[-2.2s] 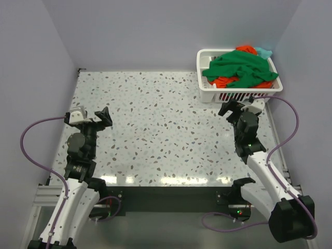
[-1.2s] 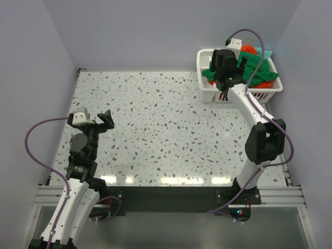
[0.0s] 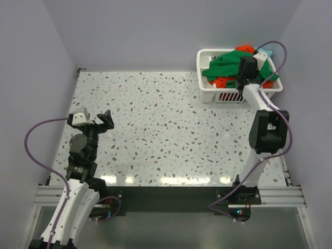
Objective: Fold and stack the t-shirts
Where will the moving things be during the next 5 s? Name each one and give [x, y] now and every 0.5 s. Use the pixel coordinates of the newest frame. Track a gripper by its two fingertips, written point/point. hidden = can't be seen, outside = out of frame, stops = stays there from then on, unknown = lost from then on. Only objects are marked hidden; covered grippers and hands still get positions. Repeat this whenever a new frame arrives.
green t-shirt: [240, 68] [235, 67] [215, 61] [191, 64] [179, 93] [167, 122] [164, 130] [164, 130] [163, 130] [160, 129] [157, 129]
robot's left gripper: [90, 113]/[109, 110] [89, 113]/[109, 110] [90, 113]/[109, 110] [89, 114]/[108, 110] [99, 114]/[117, 112] [138, 118]/[152, 121] [147, 121]/[159, 125] [150, 126]/[156, 128] [154, 128]/[156, 129] [142, 109]/[142, 109] [120, 111]/[120, 111]
robot's right gripper: [249, 76]/[251, 77] [255, 59]/[256, 59] [228, 33]/[229, 33] [190, 6]/[191, 6] [178, 92]/[196, 91] [184, 103]/[202, 103] [187, 105]/[205, 105] [186, 107]/[204, 106] [186, 107]/[204, 107] [186, 107]/[204, 107] [187, 117]/[202, 116]

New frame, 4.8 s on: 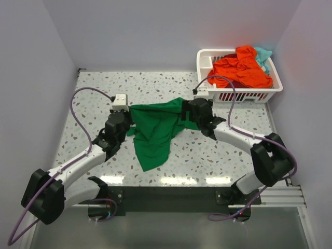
green t-shirt: [158, 129] [156, 130] [156, 130] [157, 120] [159, 110] [160, 99] [159, 108] [158, 118] [160, 95] [161, 98] [148, 120]
robot's left gripper: [128, 108]/[128, 108] [119, 112]/[119, 112] [121, 112]/[121, 112] [122, 112]/[122, 112] [114, 97]/[114, 97] [73, 68]/[73, 68] [62, 71]/[62, 71] [89, 70]/[89, 70] [59, 79]/[59, 79] [63, 73]/[63, 73] [79, 80]/[95, 77]
robot's right gripper: [184, 112]/[201, 111] [192, 119]/[206, 120] [194, 124]/[201, 124] [197, 124]/[197, 124] [200, 87]/[201, 87] [231, 42]/[231, 42] [266, 27]/[266, 27] [205, 36]/[205, 36] [253, 29]/[253, 29] [231, 2]/[231, 2] [158, 45]/[174, 42]

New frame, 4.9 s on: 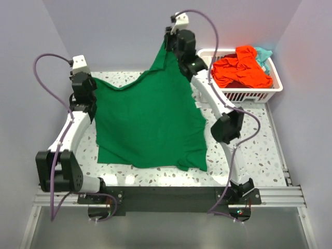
green t-shirt: [150, 118] [142, 128] [142, 128] [142, 128] [143, 127] [144, 126] [144, 126] [144, 123] [145, 117] [146, 110] [146, 110]
robot's left gripper: [81, 78]/[87, 77] [86, 83]/[104, 78] [99, 105]/[115, 101] [102, 115]/[118, 111] [107, 107]/[122, 104] [106, 99]/[121, 96] [95, 119]/[111, 114] [99, 120]/[115, 116] [102, 111]/[117, 108] [104, 103]/[119, 100] [83, 118]/[100, 109]
robot's right gripper: [165, 35]/[170, 35] [167, 69]/[184, 67] [164, 103]/[179, 101] [165, 113]/[180, 111] [169, 105]/[184, 105] [170, 103]/[184, 102] [160, 116]/[175, 112] [162, 119]/[177, 115] [165, 109]/[179, 108] [164, 102]/[178, 101] [166, 101]/[180, 100]

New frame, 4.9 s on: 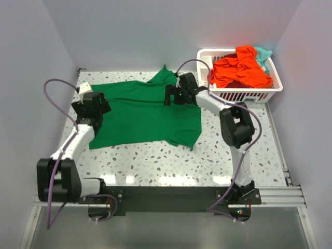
robot's left gripper: [86, 113]/[103, 106] [87, 141]/[99, 130] [89, 144]/[95, 138] [90, 145]/[93, 142] [88, 147]/[92, 142] [91, 143]/[91, 142] [93, 142]/[93, 142] [91, 137]/[91, 137] [96, 135]/[96, 135] stops
robot's right gripper: [165, 103]/[179, 102] [171, 98]/[185, 99] [173, 99]/[186, 100] [173, 99]/[186, 100] [173, 98]/[186, 99] [175, 97]/[187, 99] [175, 101]/[188, 102] [168, 127]/[184, 125] [186, 145]/[203, 143] [185, 153]/[198, 152] [189, 149]/[191, 149]

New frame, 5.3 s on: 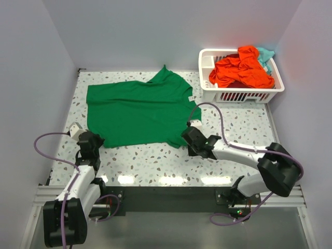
robot's left gripper: [97, 135]/[97, 135] [98, 135]/[98, 135] [98, 135]/[98, 135] [99, 135]/[99, 135] [96, 134]/[96, 134] [90, 133]/[90, 133] [89, 133]/[89, 133] [93, 131]/[93, 131] [90, 127]/[90, 127] [90, 121]/[90, 121] [87, 123]/[91, 119]
robot's right gripper: [191, 150]/[191, 150] [196, 146]/[208, 145] [189, 158]/[200, 156] [188, 157]/[193, 156] [193, 155]/[194, 155] [200, 150]/[200, 150] [200, 146]/[200, 146] [184, 117]/[184, 117] [182, 101]/[182, 101] [183, 96]/[183, 96] [184, 94]/[184, 94]

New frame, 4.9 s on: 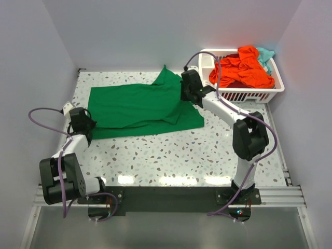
robot's left gripper: [89, 122]/[90, 121] [86, 119]/[99, 109] [100, 122]/[113, 114] [100, 122]/[114, 114] [101, 122]/[114, 114] [102, 122]/[116, 115] stops
robot's right gripper: [184, 95]/[184, 95] [176, 94]/[188, 93] [169, 119]/[178, 117] [169, 125]/[176, 124] [171, 119]/[171, 119] [163, 105]/[165, 104] [161, 108]/[171, 105] [168, 115]/[179, 113] [167, 110]/[178, 108] [168, 111]/[179, 110] [168, 114]/[178, 113]

